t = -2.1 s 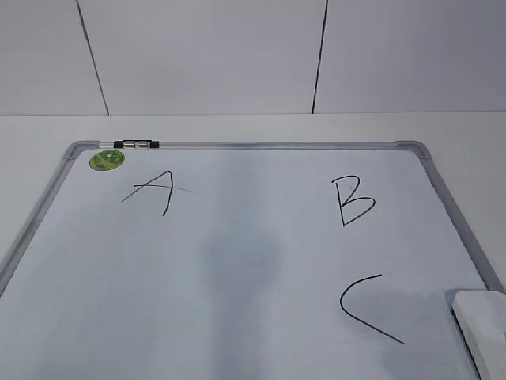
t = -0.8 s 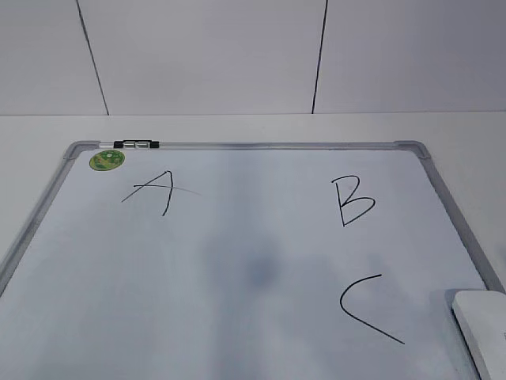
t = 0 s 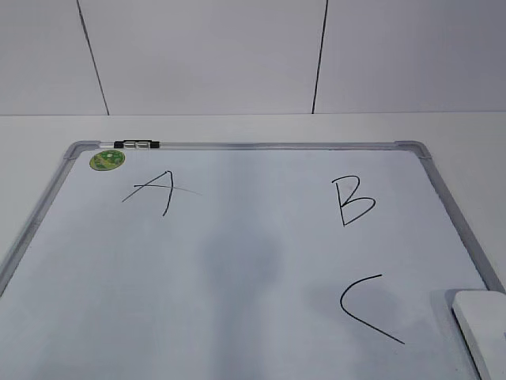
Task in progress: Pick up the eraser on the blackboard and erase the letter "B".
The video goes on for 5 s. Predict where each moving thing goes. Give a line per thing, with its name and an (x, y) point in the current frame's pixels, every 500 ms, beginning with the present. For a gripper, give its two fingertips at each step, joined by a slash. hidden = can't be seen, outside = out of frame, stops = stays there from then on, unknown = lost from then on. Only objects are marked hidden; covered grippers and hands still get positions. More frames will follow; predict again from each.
robot's left gripper: outside outside outside outside outside outside outside (16, 191)/(32, 191) (39, 194)/(57, 194) (45, 209)/(62, 210) (46, 219)/(63, 220)

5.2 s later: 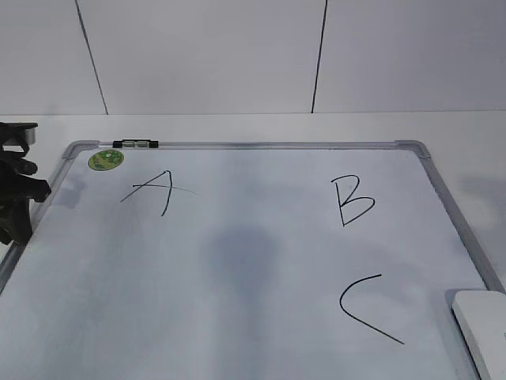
robot's right gripper: outside outside outside outside outside (495, 346)/outside (479, 350)/outside (474, 360)/outside (460, 359)/outside (463, 368)/outside (466, 370)/outside

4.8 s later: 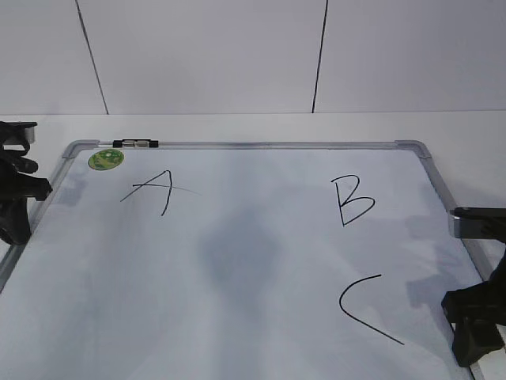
white whiteboard eraser: (490, 353) (492, 343) (494, 310) (460, 244) (422, 195) (378, 198) (376, 204) (376, 206) (373, 206) (355, 209) (342, 211)
robot's right gripper: (465, 369)/outside (466, 355)/outside (463, 311)/outside (433, 238)/(486, 238) (381, 181)/(426, 182) (345, 194)/(384, 194) (341, 199)/(384, 199) (344, 199)/(384, 199) (342, 200)/(379, 199) (302, 213)/(338, 207) (316, 208)/(352, 205)

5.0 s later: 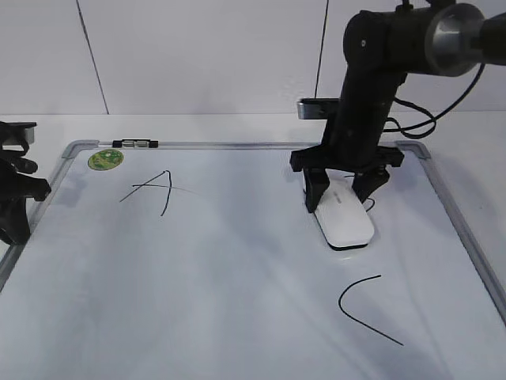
white whiteboard eraser: (339, 212) (380, 202) (359, 200) (303, 204) (310, 196) (382, 174) (397, 162) (424, 183) (443, 224) stops
robot's right gripper: (313, 209)/(349, 206) (368, 194)/(405, 195) (348, 185)/(384, 184) (266, 197)/(300, 192) (280, 190)/(314, 184) (362, 171)/(397, 172) (366, 138)/(403, 141) (393, 172)/(435, 174) (414, 216)/(457, 214) (412, 226)/(454, 224) (411, 219)/(453, 216)

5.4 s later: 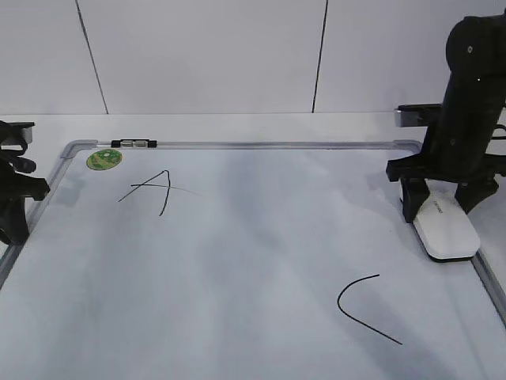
robot's left gripper: (52, 220)/(58, 220) (52, 220)/(58, 220) (52, 220)/(58, 221) (48, 222)/(65, 222) (36, 203)/(56, 204) outside outside outside stops
robot's right gripper: (410, 219)/(452, 217) (412, 227)/(460, 224) (393, 190)/(439, 192) (415, 104)/(466, 111) (451, 59)/outside outside outside stops

